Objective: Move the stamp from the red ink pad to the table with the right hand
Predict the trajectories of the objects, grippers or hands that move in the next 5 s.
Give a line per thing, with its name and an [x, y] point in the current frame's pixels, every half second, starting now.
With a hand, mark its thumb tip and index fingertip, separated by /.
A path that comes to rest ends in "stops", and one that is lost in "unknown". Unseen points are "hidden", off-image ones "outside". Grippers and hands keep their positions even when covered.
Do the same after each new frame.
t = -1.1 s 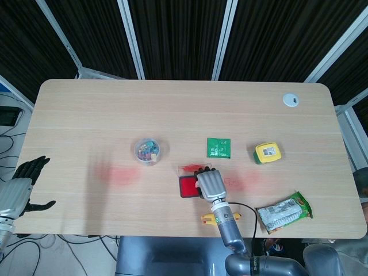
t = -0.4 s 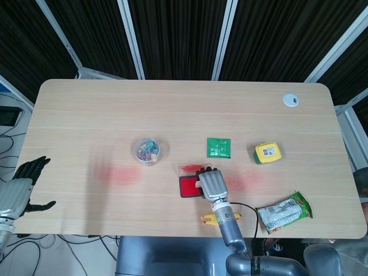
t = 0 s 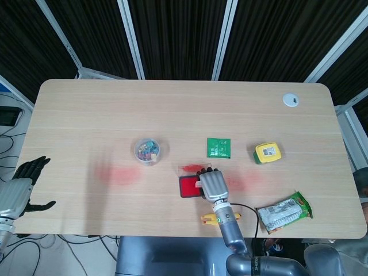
small white and red stamp: [201, 184] [201, 184] [201, 182] [218, 177] [227, 179] stops
right robot hand: [201, 187]/[198, 175] [201, 187]/[198, 175] [201, 185]/[198, 174] [218, 181]/[216, 171] [227, 182]/[227, 173] [225, 183]/[225, 174] [225, 182]/[225, 173] [226, 181]/[226, 172] [227, 181]/[227, 173] [227, 182]/[227, 173] [229, 183]/[228, 167]

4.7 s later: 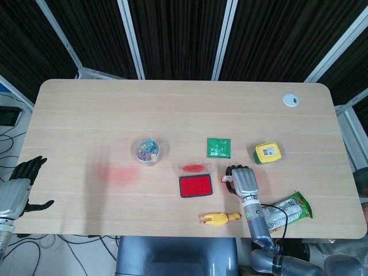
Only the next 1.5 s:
right robot hand: [227, 182]/[227, 173] [230, 184]/[228, 163] [241, 187]/[239, 155] [277, 195]/[276, 159]

